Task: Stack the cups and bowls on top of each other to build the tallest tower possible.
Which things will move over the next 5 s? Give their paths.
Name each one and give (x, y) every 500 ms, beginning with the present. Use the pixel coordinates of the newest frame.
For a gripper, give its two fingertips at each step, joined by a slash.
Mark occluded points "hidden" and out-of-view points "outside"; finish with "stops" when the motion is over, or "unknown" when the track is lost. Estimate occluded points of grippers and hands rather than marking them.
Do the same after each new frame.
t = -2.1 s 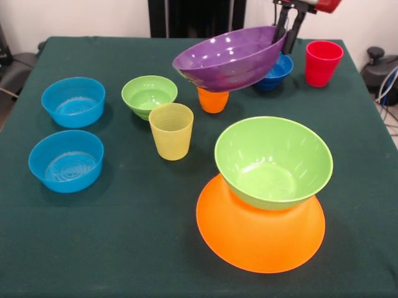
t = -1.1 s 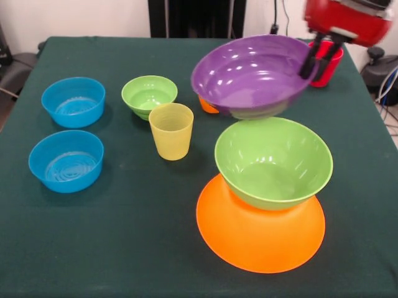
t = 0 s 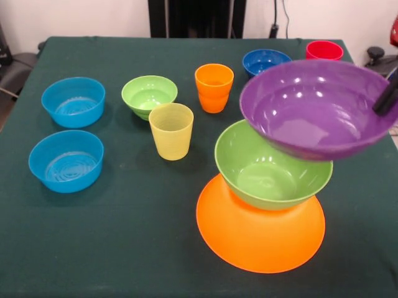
large purple bowl: (320, 110) (322, 147) (321, 156) (323, 150) (311, 137) (288, 117) (267, 110) (262, 117) (261, 118) (262, 124) (261, 129)
gripper: (389, 113)/(389, 113) (387, 156)/(387, 156) (382, 163)/(382, 163) (387, 159)/(387, 159) (382, 155)/(382, 155) (353, 130)/(353, 130) (327, 119)/(327, 119) (325, 126)/(325, 126) (324, 127)/(324, 127) (324, 133)/(324, 133) (320, 138)/(320, 138)

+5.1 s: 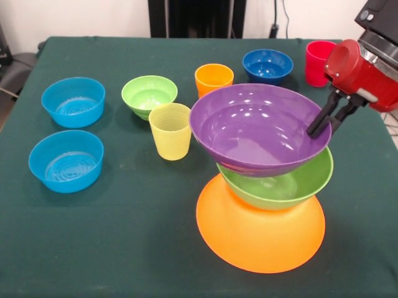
large purple bowl: (261, 130) (259, 138) (267, 142) (271, 142) (279, 147) (289, 161) (296, 170) (297, 171) (294, 168) (282, 156) (270, 149)
large green bowl: (274, 163) (269, 159) (270, 160) (270, 160) (269, 160) (280, 171) (287, 179) (288, 180) (287, 179) (279, 171) (269, 167)
gripper: (320, 139)/(320, 139) (316, 146)/(316, 146) (324, 149)/(324, 149) (329, 150)/(329, 150) (339, 153)/(339, 153) (347, 167)/(347, 167) (353, 174)/(353, 174) (353, 174)/(353, 174) (352, 173)/(352, 173) (341, 163)/(341, 163) (324, 154)/(324, 154)

